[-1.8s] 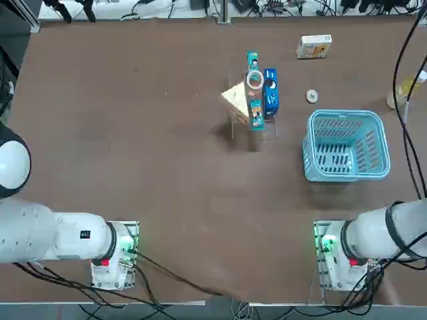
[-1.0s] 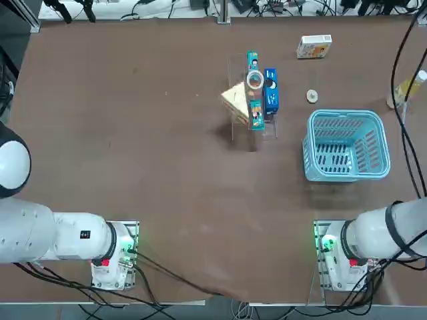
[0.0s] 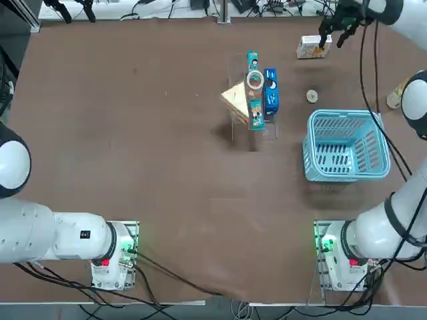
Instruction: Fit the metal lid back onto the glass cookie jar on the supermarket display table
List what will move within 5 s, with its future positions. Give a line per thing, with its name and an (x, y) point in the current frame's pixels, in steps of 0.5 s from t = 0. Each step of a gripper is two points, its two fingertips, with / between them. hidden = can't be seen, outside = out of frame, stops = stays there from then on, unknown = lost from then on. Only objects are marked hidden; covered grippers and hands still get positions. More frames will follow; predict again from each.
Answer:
small round metal lid: (312, 96) (312, 96) (312, 96) (312, 96) (312, 96) (312, 96) (312, 96) (312, 96) (313, 97) (313, 93) (314, 75)
right gripper: (321, 47)/(339, 47) (311, 61)/(328, 61) (308, 74)/(323, 73) (304, 86)/(319, 86) (304, 92)/(319, 92) (305, 94)/(320, 93) (307, 96)/(320, 95) (309, 97)/(318, 97) (310, 98)/(316, 98) (310, 94)/(316, 94) (310, 77)/(317, 77)

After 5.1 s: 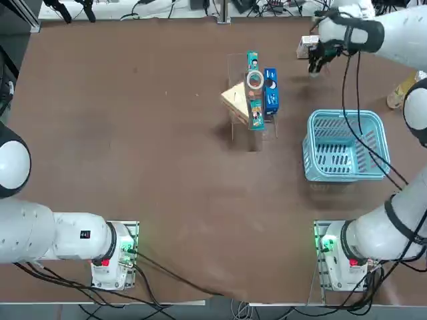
small round metal lid: (314, 70) (302, 57) (283, 59) (268, 68) (258, 74) (253, 78) stops
right gripper: (310, 72)/(318, 72) (298, 57)/(306, 57) (278, 59)/(288, 59) (264, 69)/(273, 69) (254, 76)/(263, 76) (249, 79)/(257, 79) stops

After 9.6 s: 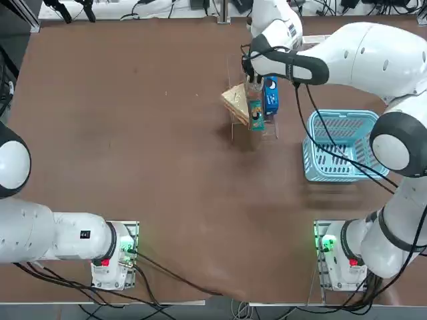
right gripper: (251, 82)/(259, 83) (250, 82)/(260, 83) (250, 81)/(261, 83) (250, 78)/(263, 79) (258, 66)/(273, 69) (290, 50)/(309, 51) (339, 33)/(364, 30) (371, 23)/(399, 20) (372, 21)/(400, 19) (367, 15)/(394, 13) outside

